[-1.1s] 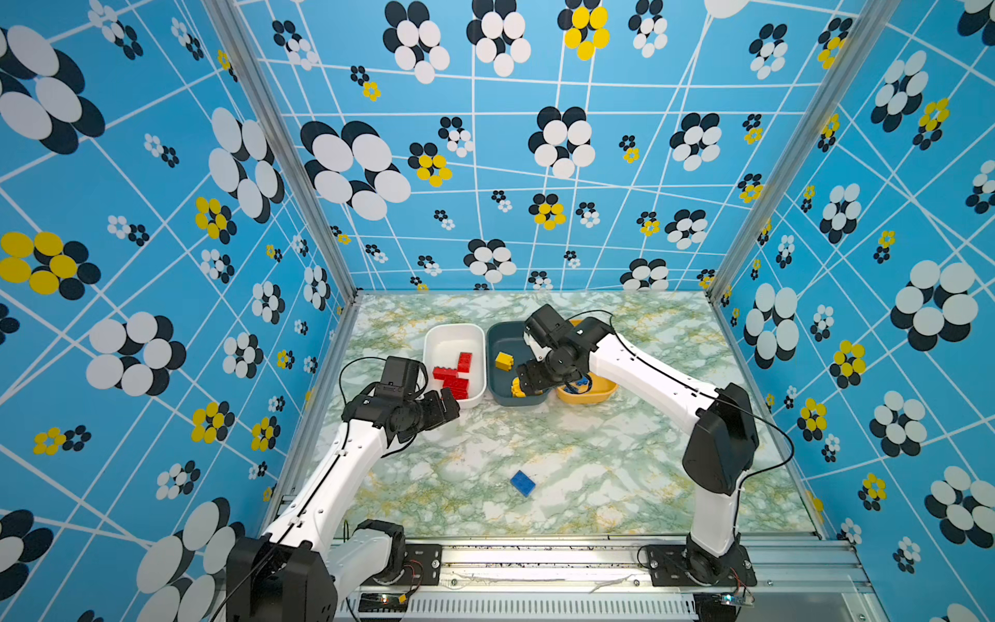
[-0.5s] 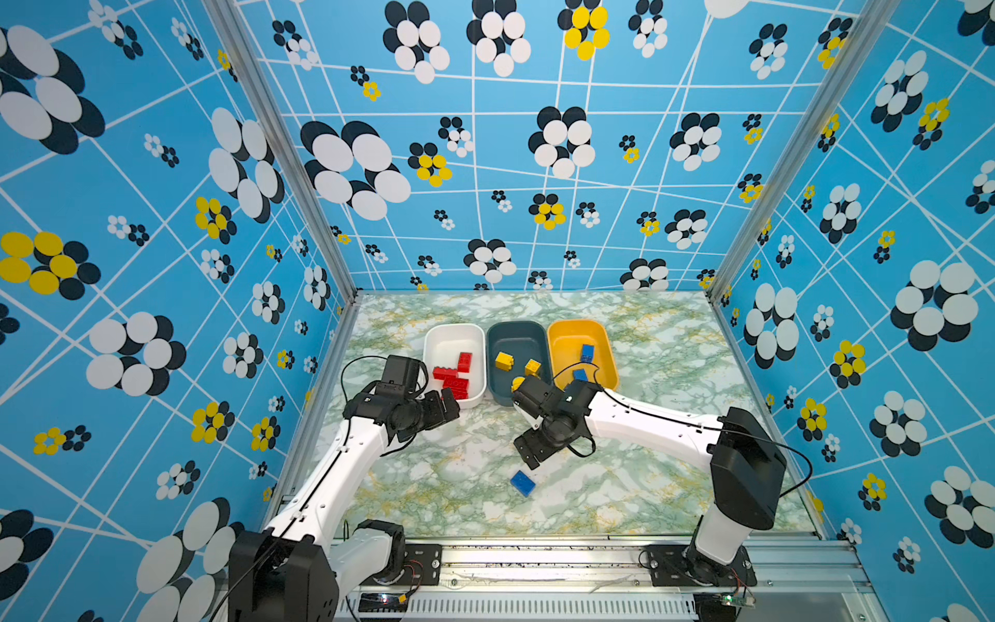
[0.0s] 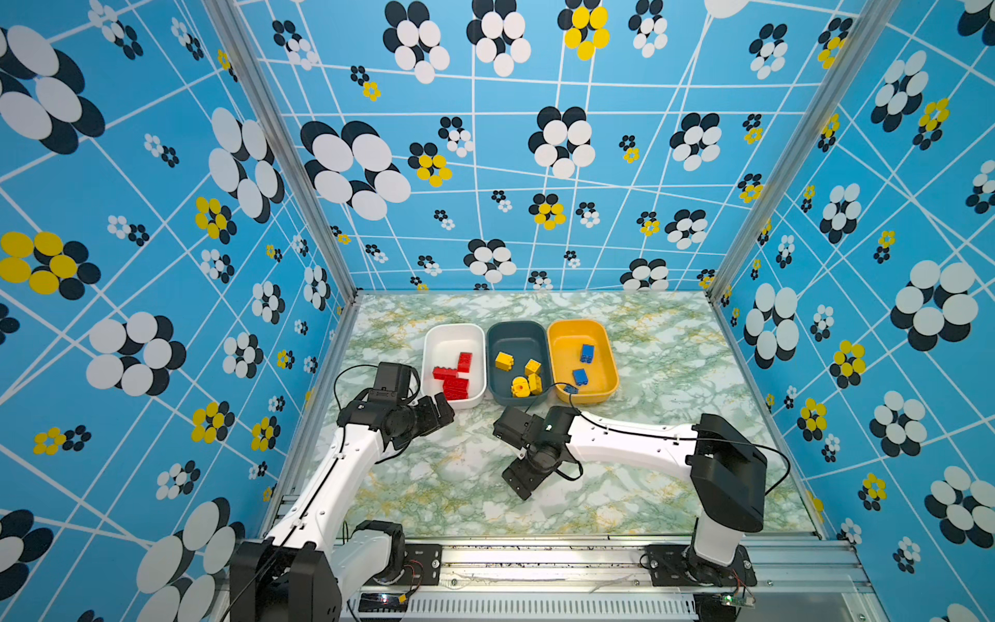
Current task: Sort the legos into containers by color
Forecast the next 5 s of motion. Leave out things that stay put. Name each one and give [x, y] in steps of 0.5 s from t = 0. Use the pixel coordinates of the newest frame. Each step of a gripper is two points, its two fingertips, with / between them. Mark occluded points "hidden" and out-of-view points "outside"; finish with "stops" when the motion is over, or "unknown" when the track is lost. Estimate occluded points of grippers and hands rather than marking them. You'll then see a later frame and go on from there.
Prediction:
robot's left gripper: [419, 430]/[453, 412] [419, 431]/[453, 414] [419, 431]/[453, 414] [421, 436]/[454, 419] [423, 436]/[456, 419] [421, 435]/[455, 419] [420, 432]/[454, 415] [420, 433]/[454, 417] [414, 419]/[450, 407] [406, 389]/[444, 386] [400, 374]/[438, 376]
robot's right gripper: [515, 488]/[542, 460] [517, 496]/[540, 469] [522, 492]/[536, 475] [522, 486]/[531, 476] [537, 442]/[547, 435] [559, 398]/[571, 395] [578, 370]/[589, 369] [576, 362]/[596, 361] [577, 371]/[611, 369] [624, 371]/[662, 375] [649, 385]/[687, 390]

